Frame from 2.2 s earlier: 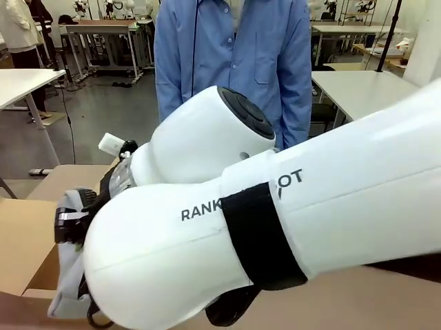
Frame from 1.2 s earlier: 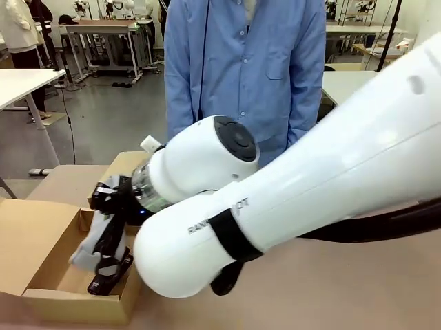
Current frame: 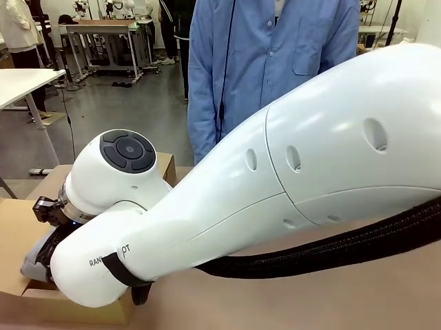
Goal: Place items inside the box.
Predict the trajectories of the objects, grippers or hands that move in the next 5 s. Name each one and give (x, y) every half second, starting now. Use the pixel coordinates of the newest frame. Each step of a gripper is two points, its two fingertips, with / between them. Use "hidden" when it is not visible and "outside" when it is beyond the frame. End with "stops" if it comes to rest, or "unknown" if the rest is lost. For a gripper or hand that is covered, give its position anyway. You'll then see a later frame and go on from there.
grey CAMPUS pencil pouch: (50, 248) (72, 253) (81, 255) stops
robot's right gripper: (63, 230)/(59, 229) (87, 243)/(84, 242) (103, 247)/(74, 234) (107, 246)/(69, 229) (109, 237)/(71, 217) (177, 230)/(137, 203) (181, 231)/(142, 203) (181, 231)/(142, 203) (212, 237)/(177, 207) (252, 199)/(229, 162) (341, 189)/(338, 144)

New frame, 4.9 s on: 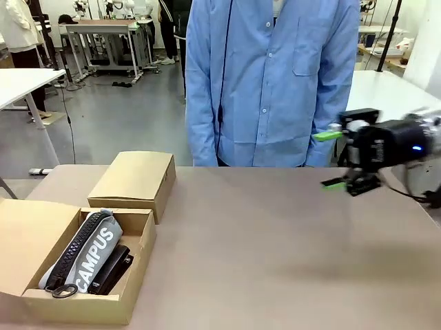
robot's right gripper: (320, 187)/(315, 143) (413, 190)/(421, 147) (396, 189)/(401, 146) (401, 189)/(406, 145) stops

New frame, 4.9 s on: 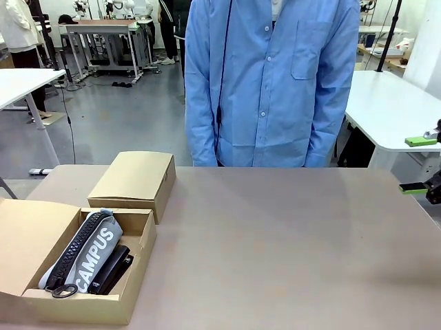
cardboard box with hinged lid: (73, 261) (73, 261) (73, 259) (75, 256) (77, 253) (80, 253) (87, 261) (91, 266) (91, 265) stops
robot's left gripper: outside outside outside/(11, 236) outside/(5, 227) outside/(15, 213) (21, 237)/(49, 206) (95, 223)/(103, 199) (122, 235)/(127, 211) (121, 237)/(128, 213) (96, 202)/(103, 184) (74, 172)/(73, 176)

